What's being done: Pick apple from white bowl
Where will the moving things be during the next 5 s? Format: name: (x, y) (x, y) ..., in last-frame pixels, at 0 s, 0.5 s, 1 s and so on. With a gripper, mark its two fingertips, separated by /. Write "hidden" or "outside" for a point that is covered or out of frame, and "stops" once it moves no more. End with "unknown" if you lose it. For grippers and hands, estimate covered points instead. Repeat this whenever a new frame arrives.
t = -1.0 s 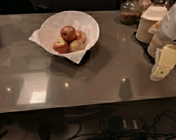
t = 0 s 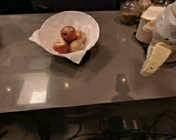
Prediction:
robot gripper with cream fingers: (144, 73)/(143, 28) (123, 61)/(128, 22) (103, 49)/(112, 17) (89, 44)/(96, 16) (77, 42)/(84, 14) (69, 41)/(76, 14) (68, 41)/(75, 14) (65, 41)/(74, 17) (63, 41)/(73, 19) (63, 40)/(72, 22) (62, 40)/(71, 24)

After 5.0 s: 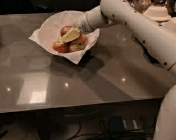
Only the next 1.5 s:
red apple with sticker: (68, 33) (67, 32) (67, 30) (66, 29)
robot gripper with cream fingers: (62, 40)/(71, 24) (62, 39)/(70, 23) (62, 38)/(69, 22) (62, 37)/(68, 22)

